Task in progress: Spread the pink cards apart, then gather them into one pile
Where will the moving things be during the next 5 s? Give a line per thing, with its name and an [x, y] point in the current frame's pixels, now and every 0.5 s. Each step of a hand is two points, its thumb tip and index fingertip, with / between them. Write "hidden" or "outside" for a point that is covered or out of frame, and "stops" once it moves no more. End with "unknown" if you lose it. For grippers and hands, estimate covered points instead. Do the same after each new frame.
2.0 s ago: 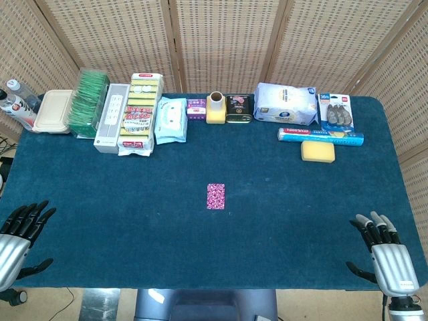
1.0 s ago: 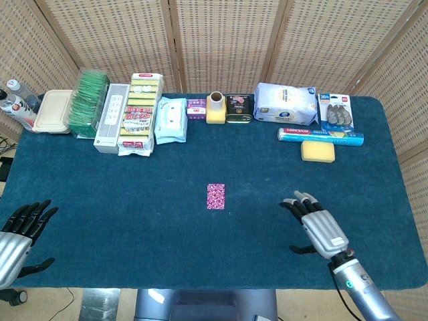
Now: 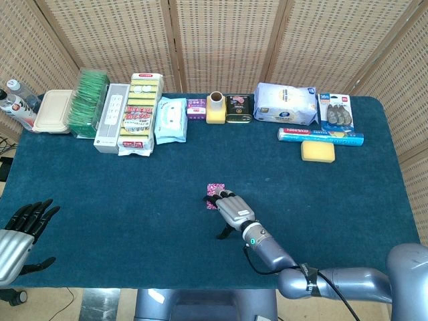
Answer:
pink patterned card: [216, 197] [216, 197] [225, 193] [232, 190] [233, 189] [234, 190] [249, 188] stops
pink patterned card: [216, 197] [216, 197] [221, 195] [222, 195] [222, 195] [222, 195] [222, 195] [222, 195] [222, 195] [223, 197] [237, 205]
right robot hand: [217, 237]/[203, 199] [219, 238]/[207, 200] [228, 234]/[219, 198] [244, 225]/[238, 190] [240, 222]/[233, 185] [234, 230]/[226, 194] [248, 229]/[241, 194] [243, 231]/[237, 192] [225, 232]/[216, 196] [223, 237]/[213, 202] [239, 247]/[228, 211]

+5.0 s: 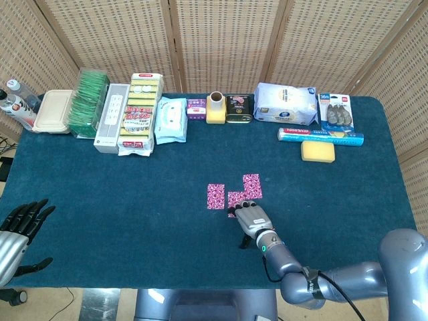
pink patterned card: [237, 205] [260, 209] [274, 217] [275, 219] stops
right robot hand: [239, 247]/[228, 211] [262, 251]/[251, 215] [276, 260]/[264, 223] [270, 257]/[255, 223] [276, 234]/[259, 210] [278, 223]/[262, 209] [273, 228]/[254, 218] [274, 228]/[256, 219] [275, 229]/[259, 219] stops

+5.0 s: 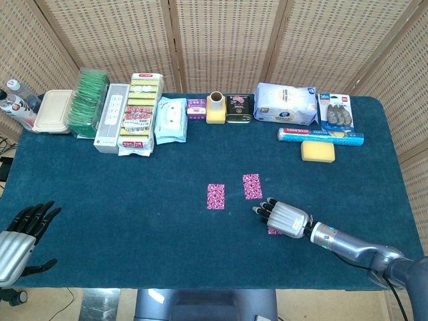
pink patterned card: [276, 221] [274, 222] [271, 214] [263, 205] [256, 194] [253, 188] stops
left robot hand: [58, 260]/[62, 209] [58, 261]/[62, 209] [57, 261]/[61, 209] [56, 260]/[59, 208] [53, 255]/[55, 203] [52, 252]/[53, 200] stops
right robot hand: [276, 229]/[261, 220] [276, 230]/[260, 221] [273, 222]/[257, 213] [265, 212]/[249, 203] [257, 202]/[241, 193] [253, 196]/[237, 187] [253, 195]/[236, 186] [253, 195]/[236, 186] [253, 195]/[236, 185] [241, 202]/[222, 192] [224, 205]/[206, 196]

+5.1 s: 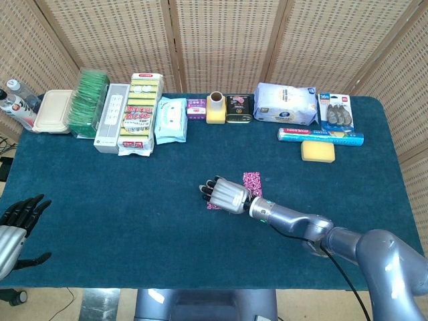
pink patterned card: [216, 197] [216, 197] [216, 197] [216, 197] [216, 197] [216, 197] [217, 197] [221, 199] [228, 198] [238, 192] [249, 188]
right robot hand: [220, 205]/[203, 197] [217, 205]/[200, 197] [219, 203]/[204, 195] [218, 203]/[202, 194] [216, 204]/[201, 195] [217, 204]/[202, 196] [218, 205]/[203, 197] [221, 206]/[205, 199] [227, 205]/[212, 197] [237, 200]/[222, 191] [247, 195]/[232, 185]

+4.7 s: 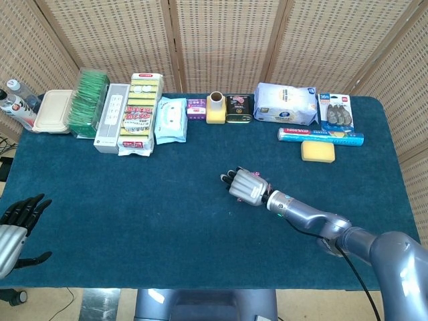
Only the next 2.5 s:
pink patterned card: [243, 189] [252, 187] stops
right robot hand: [241, 197]/[227, 188] [251, 194]/[236, 183] [249, 195]/[235, 187] [247, 193]/[232, 185] [246, 193]/[229, 182] [245, 193]/[227, 181]

